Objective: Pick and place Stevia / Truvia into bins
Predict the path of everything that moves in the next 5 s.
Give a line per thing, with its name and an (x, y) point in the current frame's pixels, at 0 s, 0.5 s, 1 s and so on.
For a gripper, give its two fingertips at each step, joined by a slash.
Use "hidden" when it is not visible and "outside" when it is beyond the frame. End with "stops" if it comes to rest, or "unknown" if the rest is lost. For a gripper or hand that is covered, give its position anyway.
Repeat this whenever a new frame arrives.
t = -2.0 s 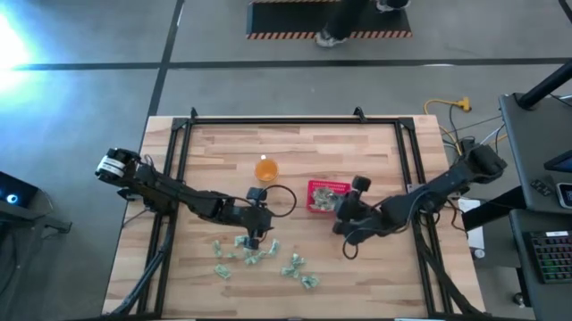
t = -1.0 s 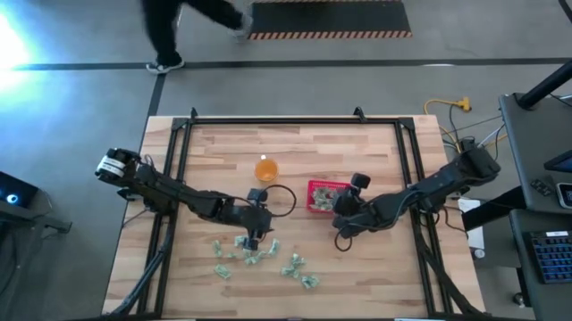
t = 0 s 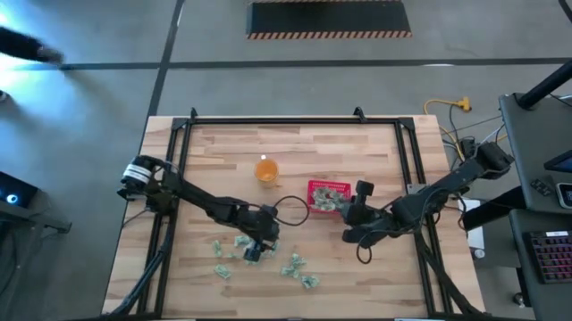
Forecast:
green sweetener packet: (274, 247) (273, 246) (286, 236) (310, 214) (325, 196) stops
robot's left gripper: (278, 239)/(274, 249) (276, 243)/(274, 246) (284, 233)/(284, 233) (310, 206)/(310, 206) (325, 196)/(325, 196) (324, 192)/(324, 198) (298, 201)/(296, 211) (281, 218)/(279, 227) (276, 220)/(274, 230) stops
robot's right gripper: (337, 206)/(339, 202) (337, 206)/(339, 202) (338, 210)/(339, 206) (339, 220)/(339, 216) (339, 223)/(339, 219) (336, 227)/(336, 223) (322, 262)/(320, 257) (315, 280)/(312, 274) (313, 284)/(310, 278) (312, 282)/(309, 276) (312, 278)/(311, 276)

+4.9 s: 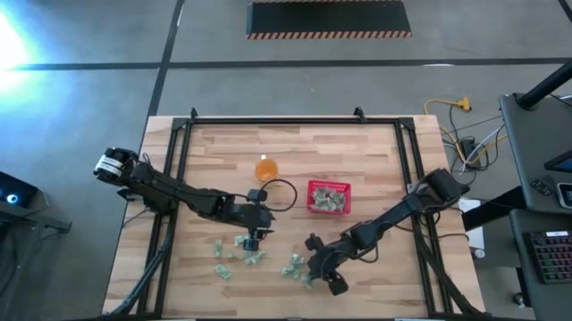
green sweetener packet: (307, 281) (315, 253) (332, 204) stops
green sweetener packet: (250, 248) (250, 248) (250, 248) (250, 248) (250, 248) (250, 248) (250, 248) (251, 249) (251, 249) (254, 249) (295, 218)
robot's left gripper: (275, 220)/(274, 230) (275, 220)/(273, 230) (273, 220)/(272, 230) (274, 220)/(272, 230) (270, 224)/(268, 234) (258, 233)/(257, 242) (254, 240)/(253, 249) (253, 242)/(252, 251) (253, 245)/(252, 248) (257, 244)/(257, 244) (292, 219)/(292, 219)
robot's right gripper: (311, 279)/(310, 277) (317, 254)/(317, 254) (329, 205)/(329, 205) (334, 199)/(334, 198) (335, 202)/(337, 197) (338, 216)/(339, 211) (339, 219)/(339, 215) stops

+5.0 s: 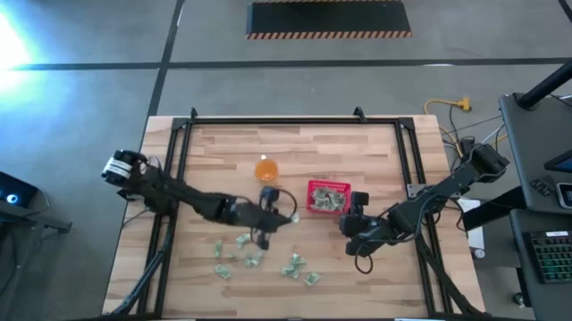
green sweetener packet: (295, 218) (307, 185) (322, 190) (326, 190) stops
green sweetener packet: (312, 279) (312, 279) (312, 279) (312, 279) (312, 279) (312, 279) (311, 279) (311, 281) (310, 279) (315, 261) (320, 241)
robot's left gripper: (292, 219)/(292, 219) (305, 188)/(305, 188) (323, 192)/(323, 192) (324, 188)/(324, 193) (309, 196)/(308, 206) (281, 215)/(280, 224) (275, 213)/(274, 223) stops
robot's right gripper: (338, 221)/(338, 217) (338, 221)/(338, 217) (338, 221)/(339, 217) (339, 221)/(339, 217) (329, 228)/(329, 224) (318, 259)/(317, 254) (315, 282)/(312, 277) (313, 289)/(308, 280) (312, 283)/(309, 276) (315, 275)/(315, 275) (326, 206)/(326, 206)

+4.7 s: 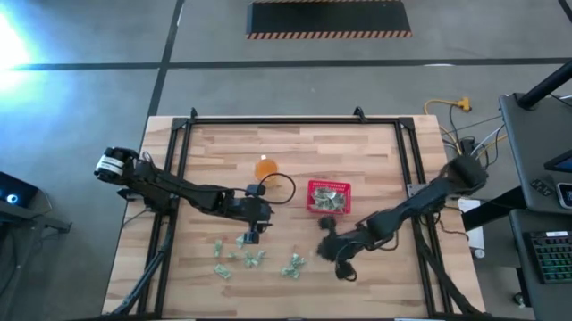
green sweetener packet: (317, 253) (322, 233) (326, 212) (329, 200) stops
green sweetener packet: (258, 258) (258, 258) (258, 258) (258, 258) (258, 258) (257, 257) (256, 257) hidden (308, 212) (324, 195) (324, 196)
robot's left gripper: (273, 213)/(272, 223) (273, 213)/(272, 223) (273, 213)/(273, 223) (264, 229)/(262, 239) (264, 250)/(261, 260) (261, 252)/(258, 261) (260, 253)/(259, 254) (275, 238)/(275, 238) (309, 209)/(309, 209) (325, 196)/(325, 196) (312, 196)/(311, 205)
robot's right gripper: (317, 253)/(317, 253) (329, 198)/(329, 198) (332, 197)/(334, 193) (332, 212)/(332, 204) (332, 217)/(333, 210) (332, 217)/(332, 211) (331, 217)/(332, 211) (332, 237)/(332, 232) (338, 250)/(337, 246) (338, 249)/(337, 246) (327, 243)/(327, 239)

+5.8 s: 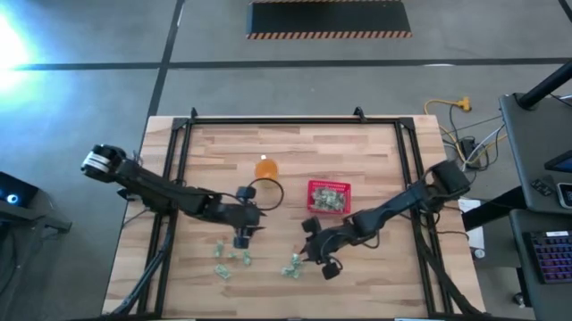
green sweetener packet: (299, 260) (296, 260) (295, 260) (300, 249) (308, 232) (316, 215) (321, 206) (325, 204) stops
robot's left gripper: (266, 216)/(265, 226) (264, 215)/(263, 225) (264, 215)/(264, 226) (264, 215)/(263, 225) (264, 215)/(263, 226) (264, 215)/(263, 226) (264, 215)/(263, 226) (264, 215)/(263, 226) (247, 217)/(248, 226) (246, 232)/(247, 241) (246, 235)/(246, 242)
robot's right gripper: (302, 260)/(300, 255) (297, 264)/(294, 255) (296, 263)/(294, 256) (305, 263)/(303, 256) (305, 259)/(305, 259) (312, 237)/(312, 237) (335, 198)/(335, 198) (338, 196)/(339, 194) (336, 204)/(338, 197) stops

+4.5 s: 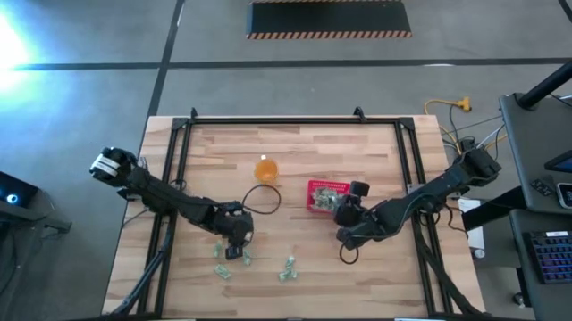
green sweetener packet: (243, 240) (244, 240) hidden (288, 213) (314, 191) (323, 190) (326, 193) stops
robot's left gripper: (246, 232)/(247, 241) (246, 235)/(246, 242) (251, 235)/(251, 236) (291, 209)/(291, 209) (315, 191)/(315, 191) (321, 186)/(321, 188) (311, 189)/(311, 199) (277, 207)/(276, 216) (266, 204)/(266, 214) stops
robot's right gripper: (336, 206)/(338, 200) (337, 206)/(338, 200) (337, 206)/(338, 201) (336, 216)/(337, 211) (335, 219)/(335, 214) (335, 219)/(336, 215) (325, 227)/(325, 223) (302, 258)/(300, 253) (294, 267)/(290, 258) stops

